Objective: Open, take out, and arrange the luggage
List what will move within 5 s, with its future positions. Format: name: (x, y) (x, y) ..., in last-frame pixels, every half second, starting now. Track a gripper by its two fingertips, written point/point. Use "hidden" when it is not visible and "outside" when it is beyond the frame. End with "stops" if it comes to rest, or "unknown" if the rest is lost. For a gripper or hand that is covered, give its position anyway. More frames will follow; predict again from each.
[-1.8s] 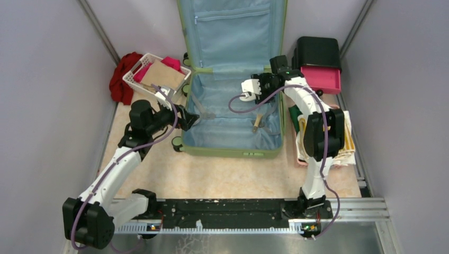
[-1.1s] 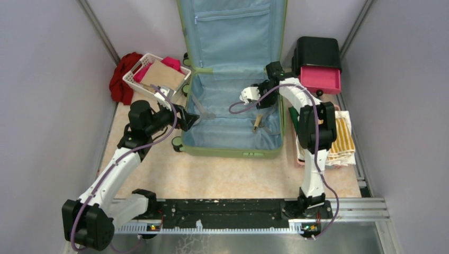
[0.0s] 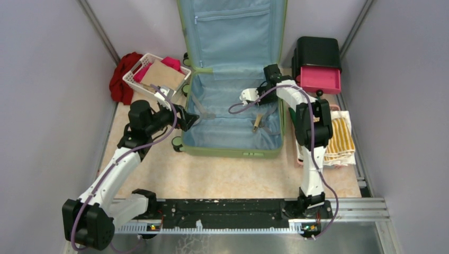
robot's right gripper: (264, 101)/(263, 97) (265, 88)/(266, 83) (318, 78)/(323, 75) (325, 76)/(331, 75) (318, 78)/(329, 75) (314, 76)/(325, 73) (321, 93)/(330, 93) (316, 96)/(323, 97) (317, 92)/(322, 93) (318, 80)/(324, 81) (314, 70)/(324, 71)

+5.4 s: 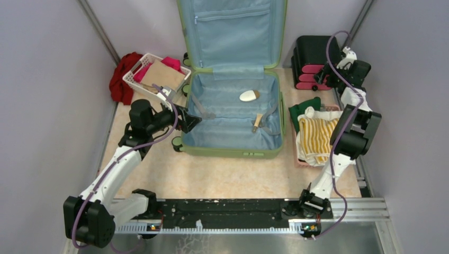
robot's right gripper: (314, 77)/(326, 78) (314, 87)/(325, 88) (316, 86)/(325, 89) (314, 79)/(321, 82) (316, 80)/(320, 82) (318, 86)/(322, 88) (319, 91)/(331, 94) (303, 83)/(315, 82) (261, 89)/(270, 86) (251, 115)/(259, 112) (253, 117)/(265, 117)

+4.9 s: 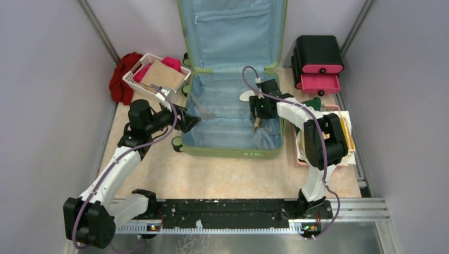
beige cosmetic tube: (257, 123) (257, 123) (256, 121) (255, 115) hidden hidden hidden hidden hidden hidden (315, 79)
robot's right gripper: (252, 118)/(264, 117) (254, 120)/(262, 120) (254, 122)/(257, 122) (256, 108)/(257, 108) (294, 79)/(296, 79) (311, 80)/(312, 78) (314, 79)/(314, 77) (313, 84)/(314, 77) (313, 82)/(315, 75) (313, 89)/(313, 88) (311, 98)/(311, 97)

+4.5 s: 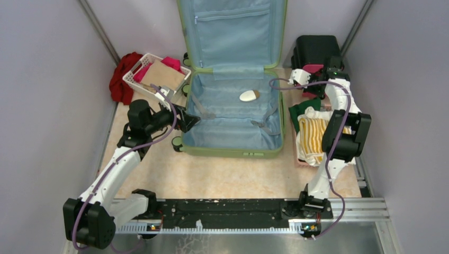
robot's right gripper: (312, 91)/(312, 90) (311, 98)/(311, 98) (314, 94)/(314, 94) (316, 84)/(320, 75) (314, 83)/(320, 76) (325, 78)/(326, 78) (323, 85)/(323, 85) (320, 83)/(321, 83) (318, 93)/(320, 93) (316, 88)/(323, 90) (313, 89)/(319, 92)

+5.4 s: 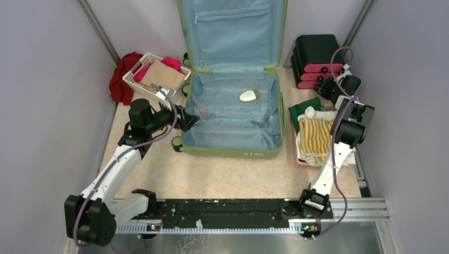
pink basket of folded towels: (321, 135) (321, 135) (321, 135) (321, 135) (321, 135) (321, 136) (321, 140) (320, 144) (319, 147) stops
robot's right gripper: (313, 88)/(316, 90) (312, 94)/(314, 95) (313, 93)/(320, 98) (312, 84)/(319, 89) (311, 90)/(313, 91) (313, 96)/(314, 97) (314, 98)/(319, 100) (308, 109)/(315, 110) (317, 88)/(326, 90) (315, 87)/(323, 91) (315, 86)/(320, 89)

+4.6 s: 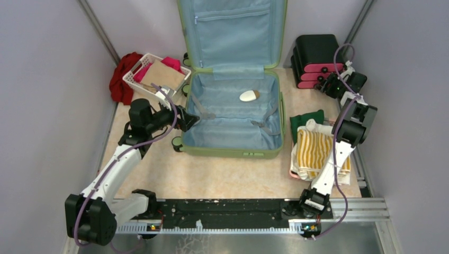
robot's right gripper: (315, 87)/(321, 90) (315, 86)/(320, 89) (315, 86)/(318, 88) (314, 88)/(317, 90) (314, 104)/(318, 105) (316, 89)/(322, 93) (312, 87)/(316, 91) (312, 87)/(314, 89) (314, 94)/(316, 96) (315, 98)/(323, 104) (319, 91)/(330, 91)

